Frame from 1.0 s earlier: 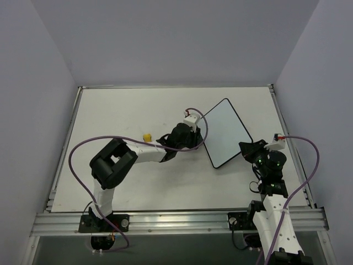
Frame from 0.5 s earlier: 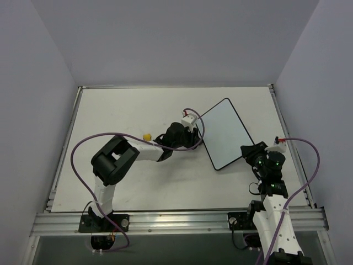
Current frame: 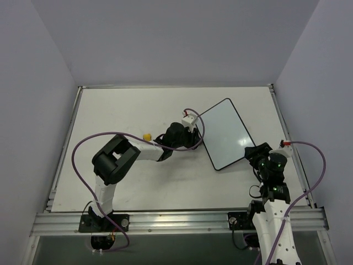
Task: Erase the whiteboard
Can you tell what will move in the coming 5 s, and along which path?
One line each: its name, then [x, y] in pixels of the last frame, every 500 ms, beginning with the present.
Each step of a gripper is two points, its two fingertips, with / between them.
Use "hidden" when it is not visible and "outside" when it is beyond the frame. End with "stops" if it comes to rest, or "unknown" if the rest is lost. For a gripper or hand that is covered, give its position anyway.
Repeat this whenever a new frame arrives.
black-framed whiteboard: [224, 134] [224, 134] [224, 134] [224, 134] [224, 134] [224, 134] [223, 134] [223, 129] [228, 120] [236, 125] [232, 131]
wire stand with black feet: hidden [216, 150] [216, 150] [216, 150] [216, 150] [216, 150] [215, 150] [218, 149] stops
robot's left gripper: [197, 138]/[202, 141] [195, 139]/[200, 142] [194, 139]/[199, 142] [190, 136]/[195, 138] [191, 135]/[195, 138] [190, 135]/[195, 137] [189, 142]/[193, 144] [190, 142]/[194, 144] [190, 141]/[194, 143] [191, 141]/[195, 143] [192, 139]/[196, 141]
robot's right gripper: [247, 148]/[253, 154] [255, 137]/[264, 145] [249, 111]/[255, 113] [244, 114]/[250, 115] [242, 114]/[248, 116] [233, 120]/[238, 121] [231, 120]/[233, 121] [231, 115]/[232, 115] [235, 105]/[236, 105] [242, 109]/[243, 109] [240, 117]/[241, 117]

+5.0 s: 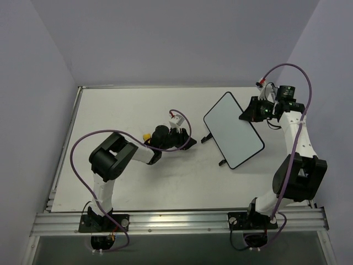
robot's left gripper: [192, 139]/[196, 141] [192, 139]/[196, 141] [192, 140]/[196, 142] [192, 140]/[196, 142] [192, 140]/[196, 142] [192, 140]/[196, 141] [192, 139]/[196, 141] [192, 139]/[196, 141] [192, 139]/[196, 141] [191, 140]/[195, 142] [186, 135]/[191, 137]
robot's right gripper: [240, 117]/[241, 117] [237, 116]/[238, 116] [237, 116]/[238, 116] [236, 117]/[237, 117] [235, 119]/[236, 119] [232, 119]/[233, 119] [232, 119]/[236, 119] [232, 121]/[240, 120] [230, 121]/[246, 121] [234, 116]/[252, 117] [242, 94]/[262, 98]

